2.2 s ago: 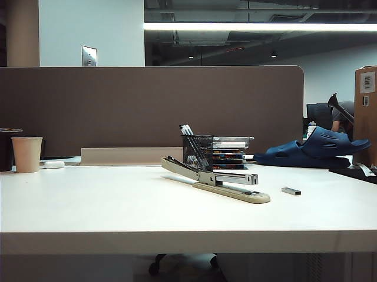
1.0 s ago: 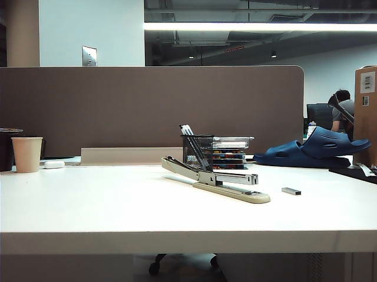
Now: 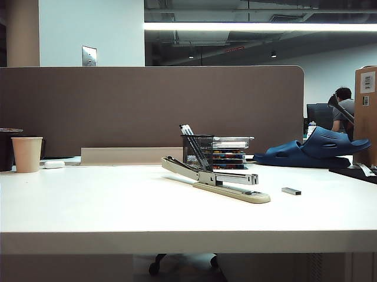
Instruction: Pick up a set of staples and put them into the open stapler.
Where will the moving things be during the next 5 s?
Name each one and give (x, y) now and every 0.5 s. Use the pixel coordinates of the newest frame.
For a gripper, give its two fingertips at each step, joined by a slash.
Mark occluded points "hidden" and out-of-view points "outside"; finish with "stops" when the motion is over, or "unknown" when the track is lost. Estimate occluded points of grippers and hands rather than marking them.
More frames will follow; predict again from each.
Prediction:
silver strip of staples: (292, 191) (292, 191) (292, 191) (292, 191) (292, 191) (292, 191) (292, 191) (293, 191) (293, 191) (282, 182) (259, 164)
robot's right gripper: outside (375, 60)/(375, 60) (318, 127)/(330, 130) (288, 158)/(306, 161) (283, 186)/(306, 188) (281, 191)/(304, 192) (285, 195)/(306, 194) (286, 196)/(302, 195) (291, 196)/(297, 195) (287, 192)/(292, 192) (259, 166)/(263, 167)

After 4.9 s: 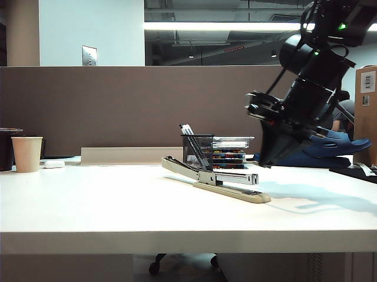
silver strip of staples: (262, 164) (239, 163) (235, 164) (236, 169) (237, 174) (235, 175) stops
robot's right gripper: (261, 167)/(265, 168) (237, 164)/(241, 166) (232, 164)/(236, 166) (233, 170)/(237, 171) (234, 175)/(238, 176) (234, 176)/(243, 180) (230, 171)/(240, 175) (227, 167)/(237, 171) (233, 137)/(238, 139) (269, 100)/(269, 100) (326, 44)/(326, 44)

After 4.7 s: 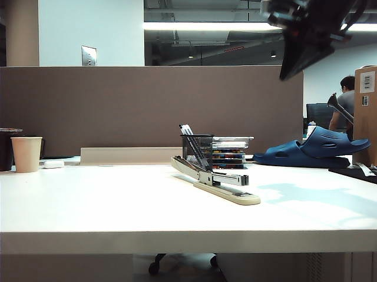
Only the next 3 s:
robot's right gripper: (281, 80)/(281, 80) (348, 42)/(349, 42) outside outside outside outside outside

